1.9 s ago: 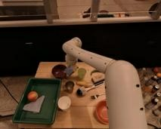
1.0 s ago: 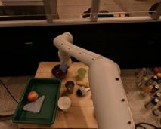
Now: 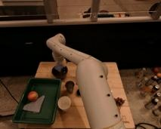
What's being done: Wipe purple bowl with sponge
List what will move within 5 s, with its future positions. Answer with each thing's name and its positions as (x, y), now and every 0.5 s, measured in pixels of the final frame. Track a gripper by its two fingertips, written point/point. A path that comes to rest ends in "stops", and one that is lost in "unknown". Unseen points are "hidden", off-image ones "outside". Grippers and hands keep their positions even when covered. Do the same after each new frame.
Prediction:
blue sponge: (59, 68) (57, 70) (59, 72) (61, 71) (60, 69) (57, 70) (57, 72) (60, 71) (60, 69) (56, 70) (56, 73)
robot's right gripper: (59, 67)/(58, 66) (58, 69)/(57, 68) (59, 72)/(58, 72) (62, 71)/(61, 70) (59, 68)/(58, 68) (56, 69)/(55, 69) (56, 72)/(56, 72) (61, 72)/(60, 71) (61, 69)/(60, 68) (55, 70)/(54, 70) (56, 73)/(55, 72)

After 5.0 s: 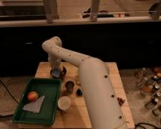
blue sponge: (56, 73) (62, 71) (60, 70) (57, 70) (55, 72) (60, 73) (62, 70) (59, 69) stops
robot's right gripper: (56, 73)/(55, 72) (62, 71)/(61, 71) (61, 68)/(60, 68) (56, 69)/(55, 69) (54, 72)/(53, 72) (60, 73)/(59, 72) (62, 70)/(61, 70) (59, 68)/(58, 68) (58, 69)/(57, 69) stops

